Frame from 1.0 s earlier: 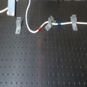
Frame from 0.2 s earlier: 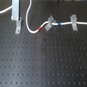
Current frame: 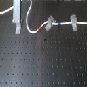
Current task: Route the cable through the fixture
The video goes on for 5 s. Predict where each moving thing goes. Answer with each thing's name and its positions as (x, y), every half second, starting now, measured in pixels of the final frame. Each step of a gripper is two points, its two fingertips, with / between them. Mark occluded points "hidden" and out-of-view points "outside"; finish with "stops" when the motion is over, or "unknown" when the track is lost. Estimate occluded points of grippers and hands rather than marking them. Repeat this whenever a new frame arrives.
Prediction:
white cable with colored bands: (37, 31) (37, 31) (37, 32) (37, 32) (37, 32) (37, 31) (38, 30) (38, 30) (39, 31) (39, 31) (39, 30)
robot gripper: outside (28, 2)/(28, 0) (28, 3)/(28, 1) (26, 4)/(26, 2) (22, 5)/(23, 3) (18, 8)/(19, 6) (16, 12)/(16, 10) (16, 16)/(17, 14) (16, 18)/(16, 15) (17, 19)/(16, 16) (15, 20)/(15, 18)

